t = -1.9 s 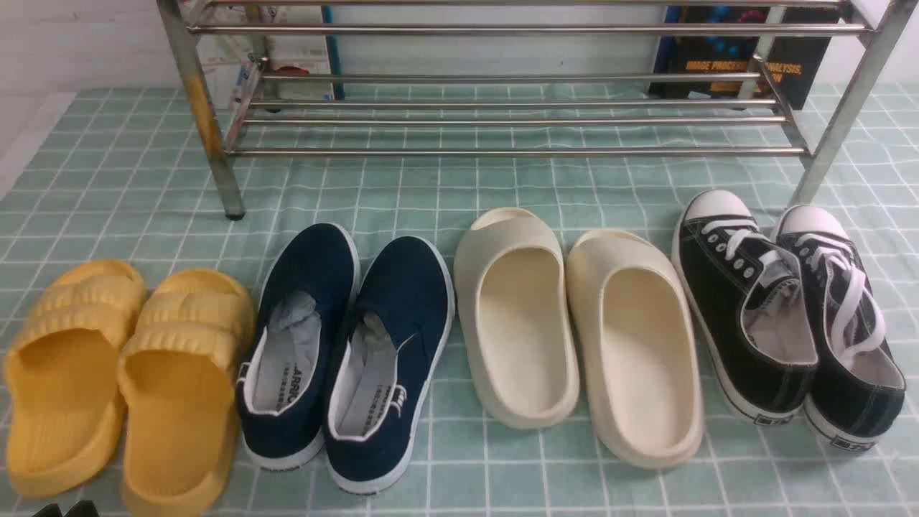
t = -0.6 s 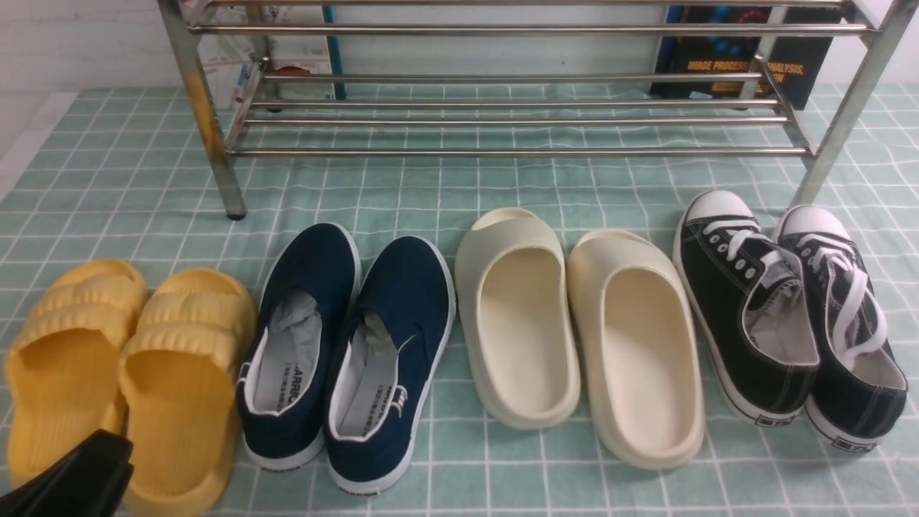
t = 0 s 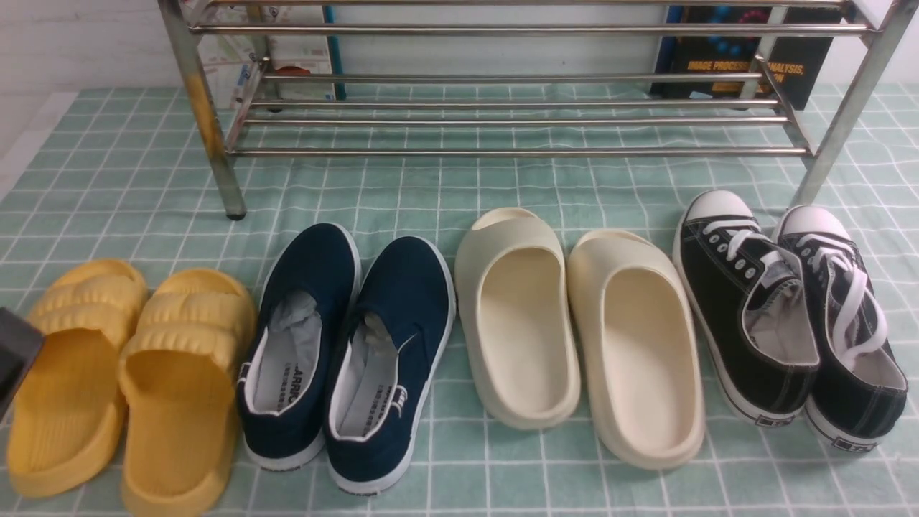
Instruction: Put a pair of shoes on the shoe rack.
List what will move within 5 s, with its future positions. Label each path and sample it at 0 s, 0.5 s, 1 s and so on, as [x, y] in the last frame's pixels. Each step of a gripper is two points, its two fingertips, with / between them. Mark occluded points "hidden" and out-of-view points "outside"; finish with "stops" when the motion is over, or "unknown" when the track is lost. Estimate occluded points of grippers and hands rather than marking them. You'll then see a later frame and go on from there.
navy slip-on shoe: [297, 346] [297, 346] [297, 346] [297, 346] [298, 346] [292, 280] [292, 195] [308, 147] [311, 127] [309, 127] [306, 134]
robot's left gripper: [4, 330]/[10, 324] [51, 457]/[51, 457] [164, 380]/[167, 380] [242, 341]/[287, 341] [273, 352]/[280, 352] [259, 279]/[263, 279] [267, 189]/[271, 188] [284, 139]/[287, 138] [286, 120]/[290, 120] [283, 129]/[295, 126] [275, 138]/[307, 131]

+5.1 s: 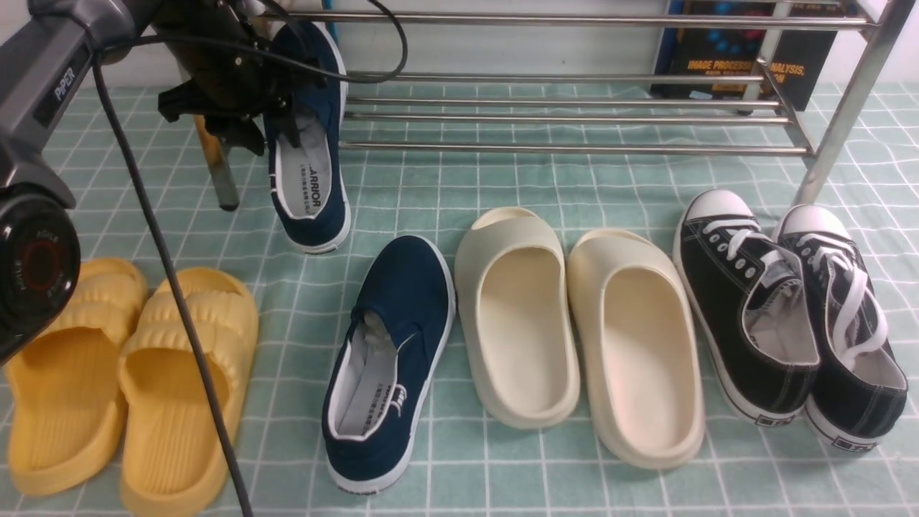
navy slip-on shoe: [306, 135] [306, 142] [306, 148] [306, 148] [306, 148] [305, 148] [309, 137] [321, 108] [314, 98] [310, 93] [314, 117]
robot's left gripper: [274, 136]/[306, 129] [271, 123]/[293, 118] [270, 117]/[275, 116] [271, 142]/[276, 142] [282, 231]/[291, 229] [282, 225]/[319, 212] [288, 210]/[291, 209] [280, 124]/[283, 123] [282, 151]/[285, 150] [285, 124]/[290, 121] [269, 110]/[293, 94]

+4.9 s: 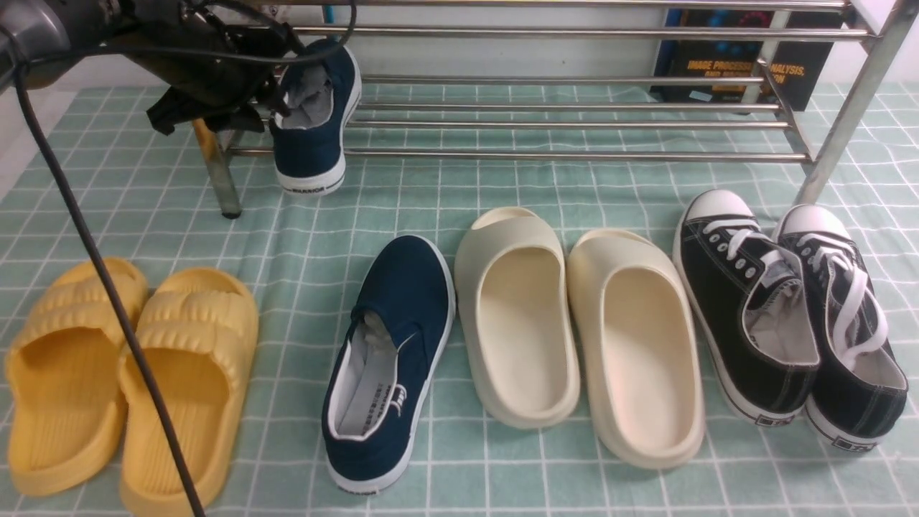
navy slip-on shoe: [388, 365] [388, 365] [388, 365] [388, 365] [388, 365] [388, 365] [389, 364] [391, 363] [418, 230] [397, 162] [426, 128]
robot's left gripper: [271, 113]/[293, 98] [240, 98]/[257, 94] [329, 203]/[329, 203] [322, 172]/[322, 172] [302, 171]/[329, 167] [296, 233]/[336, 235] [331, 403]/[364, 406] [354, 409]/[359, 410] [369, 281]/[371, 281] [363, 202]/[365, 202] [398, 163]/[400, 163]

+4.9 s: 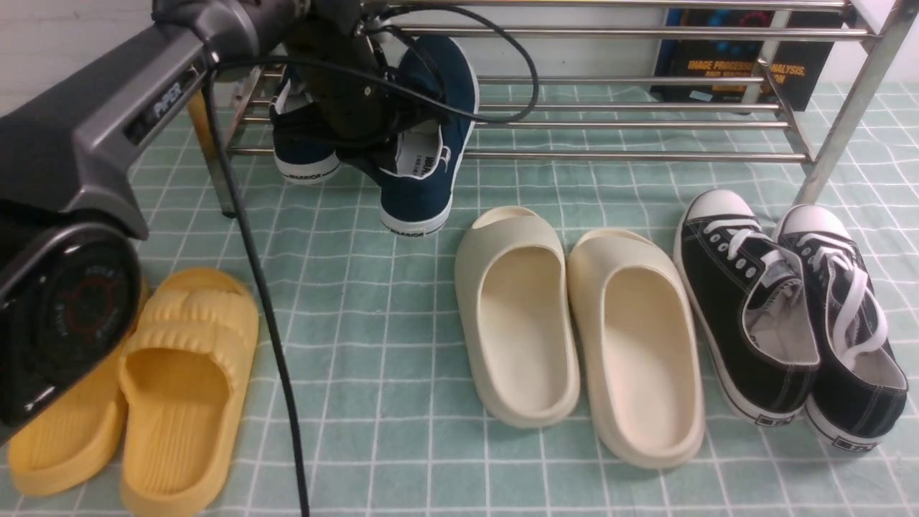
navy slip-on shoe: [428, 134] [419, 106] [396, 98] [391, 113] [396, 122] [396, 122] [396, 112] stops
robot's left gripper: [397, 164]/[399, 164] [381, 131]/[382, 131] [365, 115]/[368, 114] [360, 111]/[391, 103] [347, 63]/[369, 60] [401, 203]/[403, 203] [395, 168]/[397, 168] [389, 146]/[393, 146] [344, 66]/[373, 63] [139, 202]/[173, 201] outside

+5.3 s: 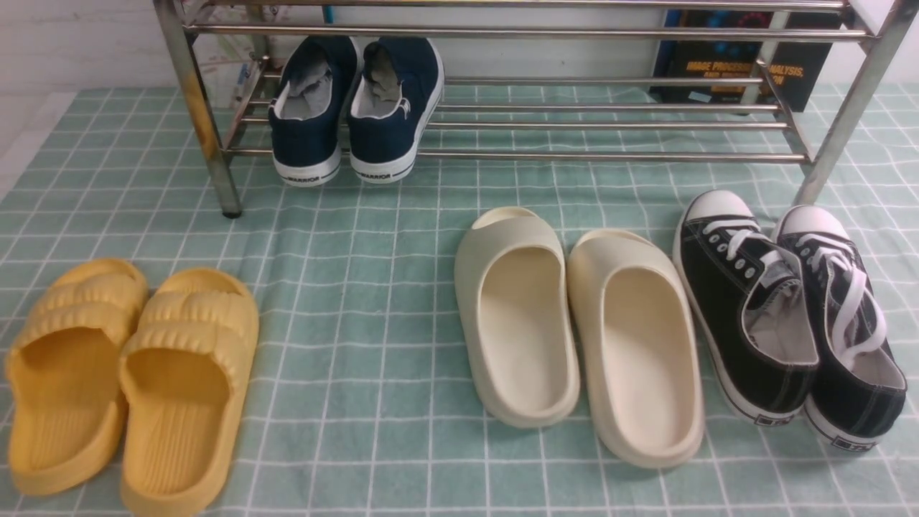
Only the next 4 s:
robot's left gripper: outside outside outside [58, 481]/[58, 481] [59, 509]/[59, 509] stops

